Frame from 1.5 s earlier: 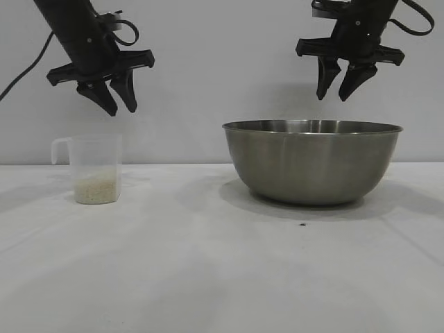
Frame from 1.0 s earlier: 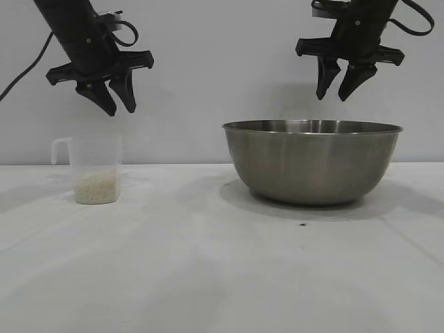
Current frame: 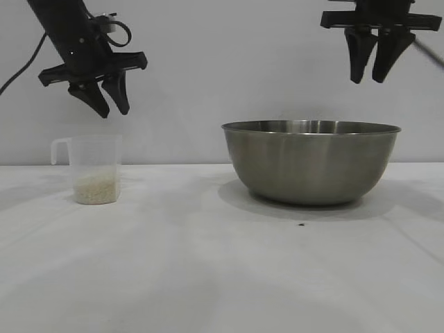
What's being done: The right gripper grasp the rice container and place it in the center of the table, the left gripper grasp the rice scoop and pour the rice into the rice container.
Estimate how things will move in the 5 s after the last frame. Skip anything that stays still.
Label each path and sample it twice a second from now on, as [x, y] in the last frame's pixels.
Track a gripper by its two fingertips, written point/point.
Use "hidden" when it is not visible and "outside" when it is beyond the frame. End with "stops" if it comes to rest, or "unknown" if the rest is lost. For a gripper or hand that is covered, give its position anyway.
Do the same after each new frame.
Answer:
stainless steel bowl: [312, 161] [286, 167] [260, 174] [241, 180] [250, 182] stops
left gripper: [105, 117]/[125, 114] [105, 113]/[124, 109] [104, 108]/[124, 104] [103, 104]/[123, 100] [102, 102]/[123, 99] [101, 96]/[122, 93] [101, 88]/[121, 85] outside outside outside outside
right gripper: [357, 83]/[379, 82] [344, 110]/[362, 110] [331, 138]/[345, 137] [320, 158]/[333, 158] [319, 133]/[348, 133] [336, 24]/[379, 30] outside outside outside outside outside

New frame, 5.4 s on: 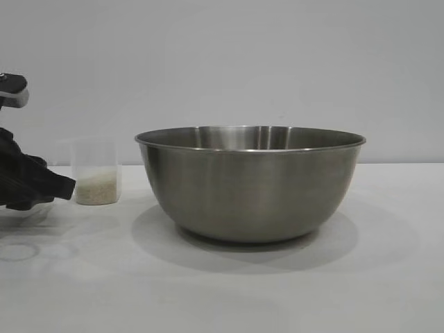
clear plastic rice scoop: [93, 169] [96, 169] [108, 142] [141, 76] [196, 68] [204, 100] [201, 112] [200, 110] [189, 105] [138, 120] [87, 135]
left gripper: [50, 166]/[40, 165] [71, 150]/[61, 150] [87, 114]/[82, 117] [126, 38]/[123, 46] [212, 21]/[211, 31] [237, 52]/[233, 62] [236, 67]/[231, 76] [237, 67]/[231, 77] [215, 63]/[212, 72] [139, 86]/[134, 90] [62, 109]/[55, 109]

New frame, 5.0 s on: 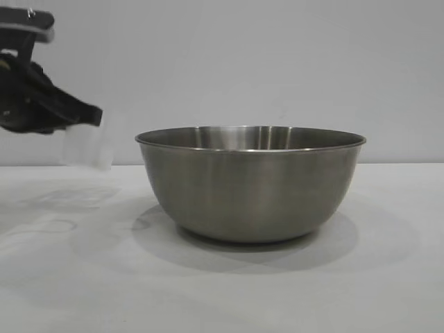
clear plastic rice scoop: [87, 135] [83, 172] [78, 173] stops
left gripper: [62, 109]/[55, 109] [58, 146]/[51, 146] [51, 148]/[36, 148] outside outside outside outside outside outside outside outside

